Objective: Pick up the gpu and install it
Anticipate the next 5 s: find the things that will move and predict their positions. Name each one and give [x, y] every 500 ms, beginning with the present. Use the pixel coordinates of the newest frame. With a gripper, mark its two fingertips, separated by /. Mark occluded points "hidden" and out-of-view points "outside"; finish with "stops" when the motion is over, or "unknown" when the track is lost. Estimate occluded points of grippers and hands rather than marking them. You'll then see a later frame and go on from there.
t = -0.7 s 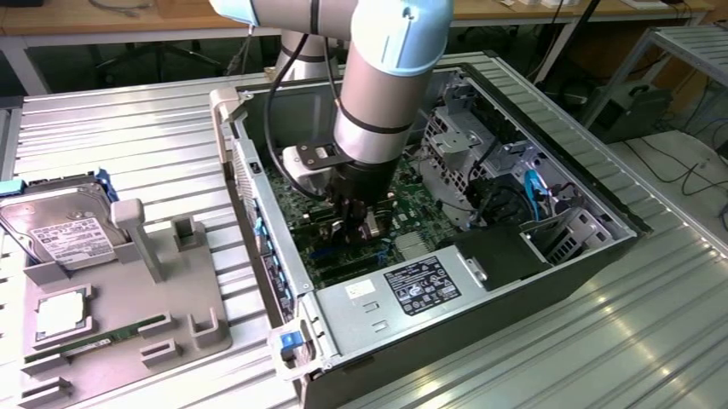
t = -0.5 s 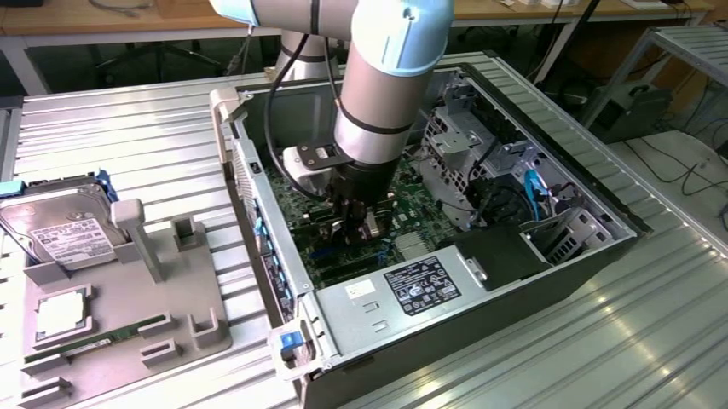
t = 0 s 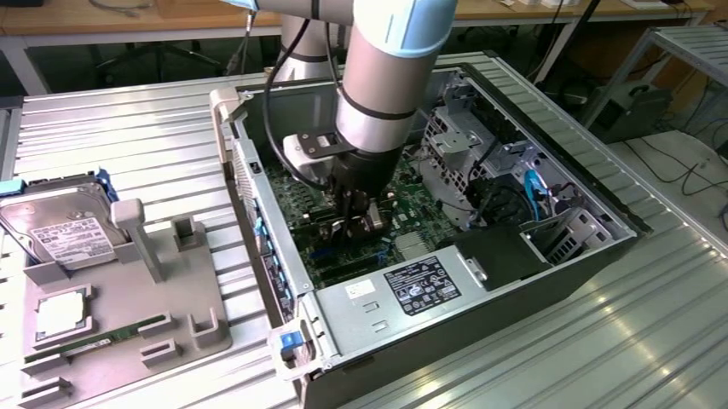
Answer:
gripper: [342, 222]/[349, 236] [344, 213]/[351, 228] [346, 205]/[354, 221] [347, 203]/[355, 218] [350, 210]/[351, 211] [351, 210]/[351, 211] [351, 210]/[351, 211] [351, 210]/[351, 211] [350, 211]/[350, 211] [342, 213]/[342, 213] [336, 214]/[336, 215]

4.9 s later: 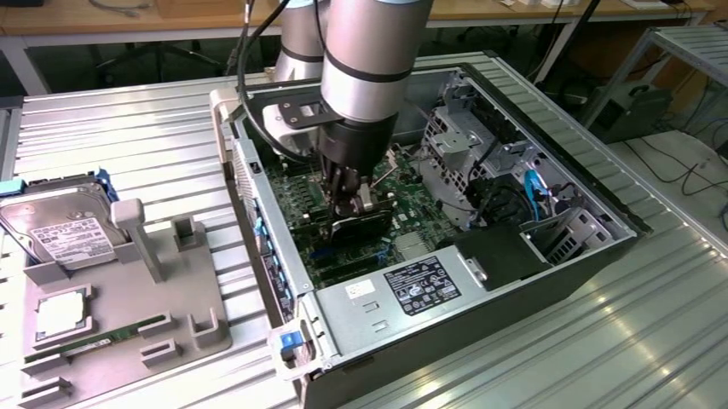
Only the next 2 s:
gripper: [337, 214]/[337, 214] [328, 216]/[328, 217] [326, 217]/[326, 217] [323, 217]/[324, 217] [315, 221]/[315, 221]

